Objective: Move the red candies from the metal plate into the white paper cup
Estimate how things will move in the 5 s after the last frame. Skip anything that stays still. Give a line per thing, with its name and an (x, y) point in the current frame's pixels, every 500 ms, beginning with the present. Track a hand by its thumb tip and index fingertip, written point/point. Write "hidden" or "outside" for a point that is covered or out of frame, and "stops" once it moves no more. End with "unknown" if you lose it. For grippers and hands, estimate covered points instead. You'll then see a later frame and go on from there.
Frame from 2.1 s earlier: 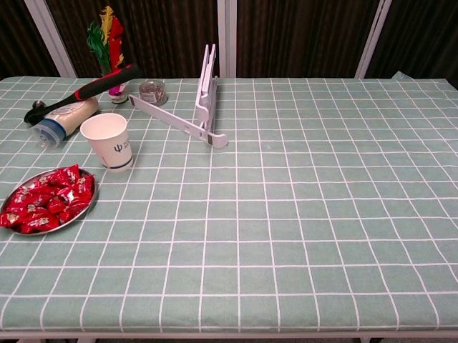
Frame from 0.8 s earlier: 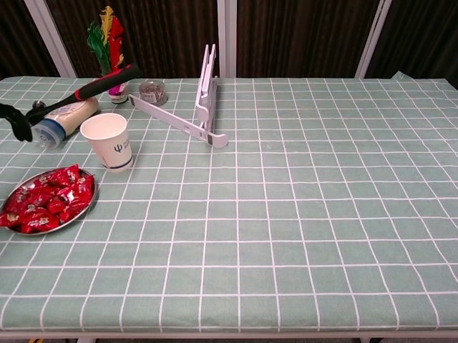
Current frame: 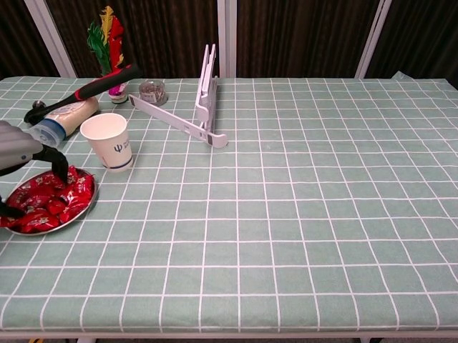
red wrapped candy: (43, 190) (40, 189) (41, 181) (43, 144) (80, 104) (99, 106) (102, 112) hidden hidden hidden hidden
red wrapped candy: (40, 200) (38, 201) (42, 192) (45, 157) (82, 118) (99, 120) (102, 126) hidden hidden hidden hidden
red wrapped candy: (57, 179) (56, 181) (54, 183) (53, 184) (53, 184) (53, 184) (53, 184) (53, 184) (53, 184) (52, 186) (49, 192)
left robot hand: (24, 214)/(65, 183) (32, 212)/(61, 188) (48, 191)/(56, 178) (51, 154)/(57, 141) (88, 114)/(94, 102) (106, 116)/(111, 105) (101, 120)/(109, 107) (72, 128)/(87, 107) (25, 187)/(50, 148) (45, 223)/(79, 189) (58, 219)/(78, 193)

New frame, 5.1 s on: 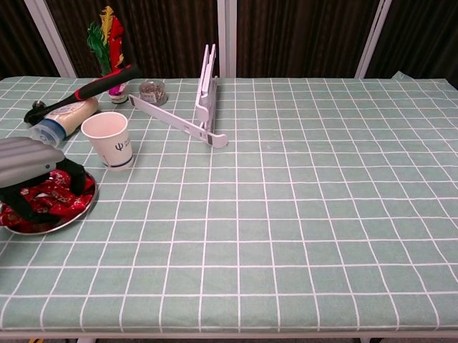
round metal plate: (49, 202) (49, 202) (49, 202) (49, 202) (49, 202) (49, 202) (49, 202) (49, 202) (49, 202) (50, 200) (53, 193)
red wrapped candy: (62, 195) (55, 181) (57, 129) (89, 89) (107, 100) (101, 105) hidden hidden hidden hidden hidden
red wrapped candy: (58, 209) (47, 196) (52, 146) (86, 107) (106, 118) (104, 126) hidden hidden hidden hidden hidden
red wrapped candy: (9, 220) (9, 220) (9, 220) (9, 220) (9, 220) (9, 220) (9, 220) (9, 220) (10, 220) (12, 219) (13, 211)
red wrapped candy: (34, 185) (34, 185) (34, 185) (34, 185) (34, 185) (34, 185) (34, 185) (34, 185) (36, 185) (42, 182) (47, 177)
red wrapped candy: (49, 193) (50, 199) (50, 199) (50, 199) (50, 199) (50, 199) (50, 199) (50, 199) (52, 199) (58, 199) (63, 197)
left robot hand: (60, 218)/(78, 194) (62, 202)/(64, 197) (70, 152)/(69, 147) (103, 113)/(101, 109) (118, 122)/(119, 117) (110, 125)/(114, 116) (84, 130)/(91, 114) (3, 178)/(18, 147) (0, 219)/(20, 184) (5, 227)/(31, 194) (17, 222)/(39, 197)

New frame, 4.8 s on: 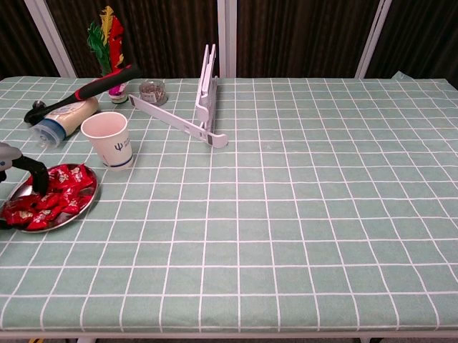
round metal plate: (51, 198) (57, 186) stops
red wrapped candy: (39, 219) (36, 209) (42, 205) (43, 144) (83, 111) (107, 117) (112, 131) stops
red wrapped candy: (16, 216) (10, 204) (3, 212) (3, 211) (3, 211) (3, 211) (3, 211) (3, 211) (3, 211) (2, 214) (1, 199)
red wrapped candy: (76, 204) (80, 192) (77, 194) stops
left robot hand: (12, 226)/(40, 194) (24, 216)/(36, 201) (31, 204)/(34, 198) (31, 143)/(33, 135) (74, 110)/(75, 101) (99, 116)/(102, 108) (82, 111)/(94, 99) (0, 157)/(9, 132) (0, 203)/(4, 182) (0, 222)/(6, 206) (0, 204)/(2, 192)

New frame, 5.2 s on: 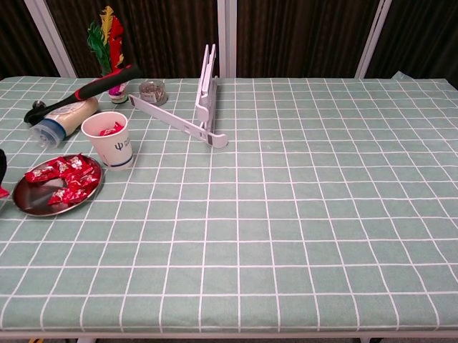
red wrapped candy: (1, 192) (66, 117) (102, 119) (106, 130) stops
red wrapped candy: (41, 174) (41, 174) (41, 174) (41, 174) (41, 174) (40, 175) (34, 174) (35, 146) (71, 101) (110, 119) (109, 127)
left robot hand: (0, 197)/(0, 184) (62, 123)/(66, 111) (97, 117)/(110, 104) (53, 137)/(70, 119) (33, 165)/(48, 148) (43, 183)/(54, 169) (42, 180)/(46, 170) (47, 150)/(45, 145) (81, 106)/(79, 99) (111, 116)/(116, 109) (56, 123)/(66, 109)

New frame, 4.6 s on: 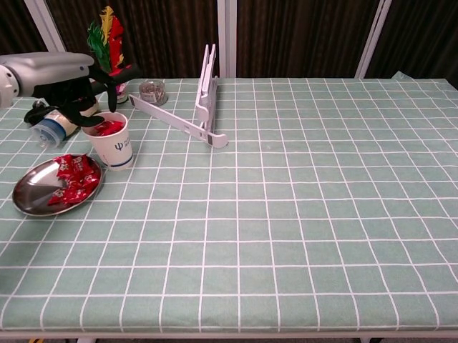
red wrapped candy: (77, 194) (77, 194) (77, 194) (77, 194) (75, 197) (68, 186) (70, 134) (93, 112) (116, 121) stops
left robot hand: (104, 119)/(113, 111) (39, 124)/(49, 109) (60, 171)/(77, 155) (66, 197)/(85, 181) (62, 205)/(82, 189) (56, 190)/(70, 178) (61, 139)/(69, 127) (75, 117)/(86, 103) (72, 129)/(89, 113) (20, 163)/(36, 149) (42, 200)/(57, 183)

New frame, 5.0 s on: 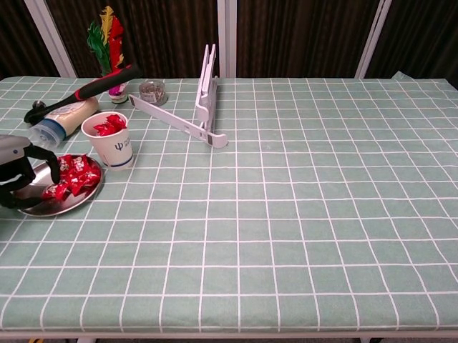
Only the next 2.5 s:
red wrapped candy: (54, 192) (50, 196) (65, 147) (81, 110) (96, 121) (97, 127)
left robot hand: (42, 200)/(57, 183) (47, 205)/(54, 187) (63, 155)/(70, 138) (78, 118)/(86, 102) (91, 126)/(101, 109) (91, 124)/(112, 97)

